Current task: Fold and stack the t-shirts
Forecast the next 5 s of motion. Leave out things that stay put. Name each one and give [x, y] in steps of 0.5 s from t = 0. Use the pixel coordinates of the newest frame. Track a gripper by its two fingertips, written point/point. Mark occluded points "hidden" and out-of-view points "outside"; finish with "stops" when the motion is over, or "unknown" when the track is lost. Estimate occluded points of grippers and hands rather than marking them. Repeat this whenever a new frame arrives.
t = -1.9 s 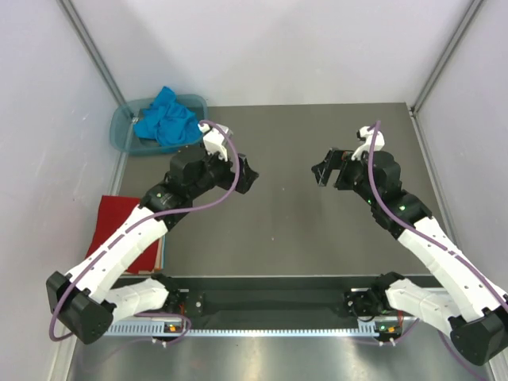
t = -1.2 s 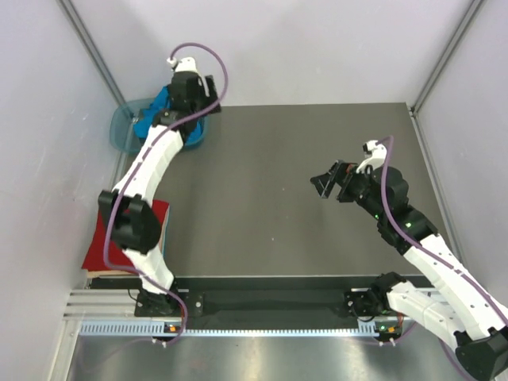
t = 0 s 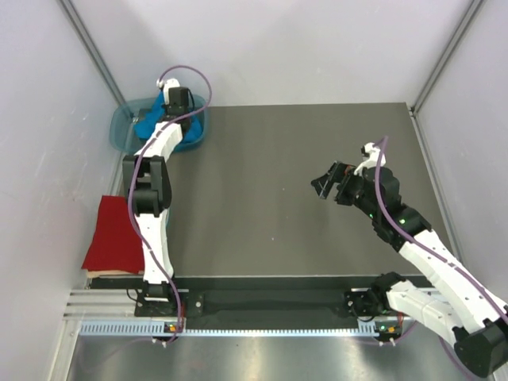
blue t-shirt: [167, 121] [223, 89] [312, 191] [319, 199] [319, 199] [319, 199] [322, 196] [324, 179] [294, 155] [299, 170] [309, 168]
robot's left gripper: [179, 120]/[179, 120] [220, 53]/[220, 53] [257, 185]/[270, 184] [261, 207]/[276, 206] [266, 208]/[280, 207] [261, 207]/[276, 205] [266, 207]/[270, 207] [278, 161]/[278, 161] [243, 126]/[243, 126] [273, 128]/[273, 128] [281, 116]/[281, 116]
robot's right gripper: [314, 181]/[338, 185] [315, 174]/[339, 179] [340, 165]/[366, 177] [375, 181]/[389, 196] [377, 186]/[384, 193] [376, 184]/[380, 188] [378, 187]/[378, 187] [406, 129]/[406, 129] [455, 128]/[455, 128] [411, 150]/[411, 150] [424, 145]/[424, 145]

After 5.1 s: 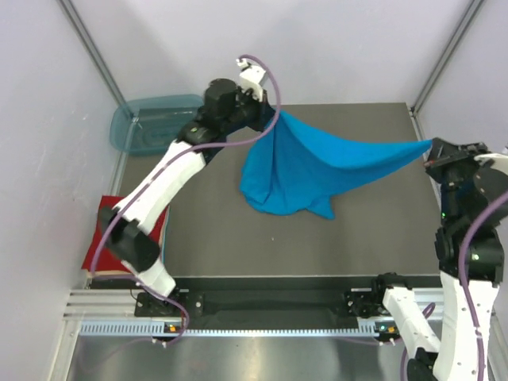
blue t-shirt: [312, 165] [282, 179] [285, 205] [292, 199] [297, 194] [300, 192] [300, 190] [294, 181] [292, 178] stops
robot's left gripper: [275, 111]/[275, 111] [220, 127]/[220, 127] [257, 128]/[257, 128] [271, 117]/[284, 128] [248, 166]/[261, 169] [245, 224]/[258, 224] [251, 217]/[251, 217] [233, 153]/[244, 152] [220, 202]/[231, 201] [230, 224]/[238, 222] [231, 230]/[238, 229]
robot's right gripper: [438, 138]/[438, 138] [457, 146]/[457, 146] [418, 148]/[418, 148] [389, 169]/[389, 169] [393, 162]/[393, 162] [390, 162]/[390, 162] [390, 164]/[390, 164] [384, 173]/[384, 173] [376, 178]/[376, 178] stops

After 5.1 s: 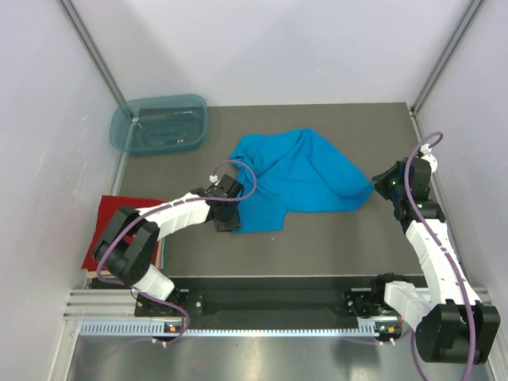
blue t-shirt: [292, 178] [292, 178] [301, 169] [300, 191] [297, 208] [294, 192] [292, 175] [290, 173] [290, 176] [285, 182] [285, 191]
robot's left gripper: [231, 230]/[238, 229] [232, 226]/[232, 226] [216, 113]/[216, 113] [156, 104]/[156, 104] [248, 94]/[248, 94] [203, 37]/[203, 37] [217, 175]/[217, 175] [214, 230]/[214, 230] [209, 231]/[209, 231] [194, 168]/[194, 168] [157, 119]/[157, 119]
robot's right gripper: [374, 178]/[374, 178] [375, 180]/[375, 180] [421, 131]/[421, 131] [466, 145]/[466, 145] [403, 103]/[403, 103] [461, 35]/[461, 35] [404, 174]/[404, 174] [387, 220]/[387, 220] [399, 217]/[399, 217] [424, 156]/[424, 156] [485, 148]/[485, 148]

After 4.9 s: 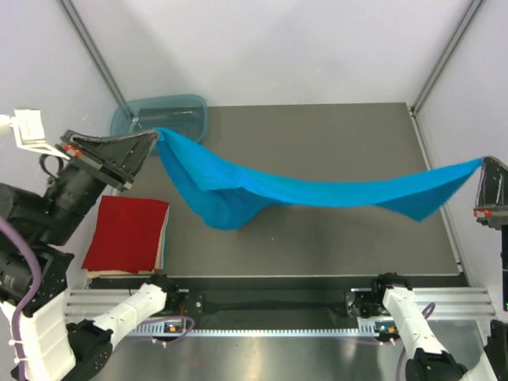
blue t-shirt: [282, 188] [299, 202] [313, 84] [286, 124] [289, 166] [290, 179] [290, 181] [289, 183] [289, 182] [290, 175] [290, 172]
robot's left gripper: [159, 127]/[159, 127] [206, 78]/[206, 78] [219, 11]/[219, 11] [204, 117]/[204, 117] [212, 200]/[212, 200] [207, 215]/[207, 215] [205, 230]/[205, 230] [201, 236]/[201, 236] [215, 209]/[215, 209] [214, 173]/[214, 173] [211, 168]/[211, 168]
robot's right gripper: [490, 150]/[490, 150] [415, 88]/[415, 88] [441, 36]/[441, 36] [427, 128]/[427, 128] [403, 204]/[403, 204] [407, 213]/[407, 213] [409, 219]/[409, 219] [408, 219]/[408, 219] [394, 210]/[394, 210] [390, 198]/[390, 198] [386, 192]/[386, 192]

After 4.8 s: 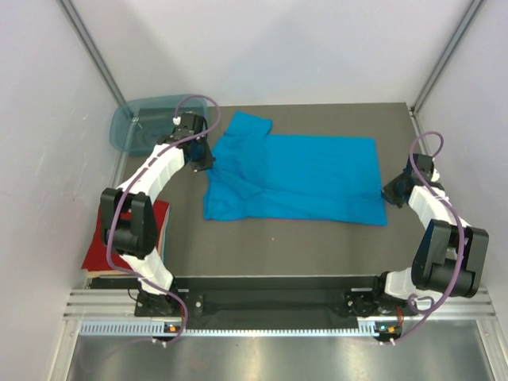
blue t-shirt: [290, 172] [290, 171] [290, 171] [290, 171] [290, 171] [291, 171] [295, 173] [298, 174] [307, 179] stops
robot's left gripper: [211, 167]/[211, 167] [211, 167]/[211, 167] [210, 170]/[210, 170] [211, 170]/[211, 170] [204, 164]/[214, 160] [221, 199]/[231, 194] [218, 199]/[229, 195] [212, 221]/[223, 216] [215, 219]/[226, 213] [218, 197]/[225, 190] [213, 205]/[219, 198]
robot's right gripper: [384, 195]/[384, 195] [386, 189]/[386, 189] [383, 184]/[383, 184] [385, 186]/[385, 186] [384, 178]/[392, 189] [382, 205]/[389, 218] [383, 215]/[388, 223] [396, 219]/[396, 219] [411, 222]/[415, 228] [318, 170]/[327, 169] [255, 192]/[260, 186]

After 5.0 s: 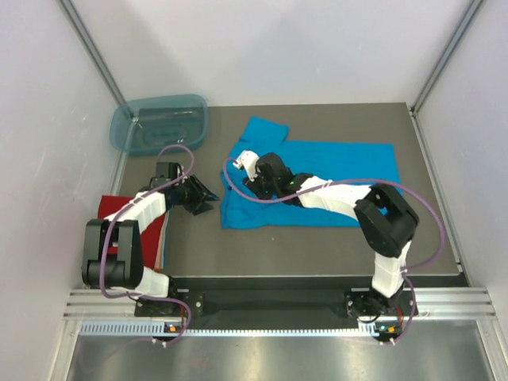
robot's left gripper: [213, 206]/[219, 199] [213, 206]/[219, 198] [212, 206]/[218, 199] [209, 208]/[216, 201] [209, 209]/[217, 202] [209, 209]/[217, 202] [218, 212]/[225, 207] [222, 220]/[230, 216] [223, 231]/[230, 228] [221, 229]/[228, 225] [217, 223]/[222, 221]
robot's right gripper: [254, 192]/[259, 186] [247, 196]/[251, 190] [251, 195]/[252, 194] [256, 188]/[256, 188] [262, 173]/[262, 173] [268, 163]/[271, 161] [277, 176]/[283, 174] [330, 200]/[337, 202] [390, 213]/[394, 219] [398, 220]/[401, 225] [401, 224]/[401, 224]

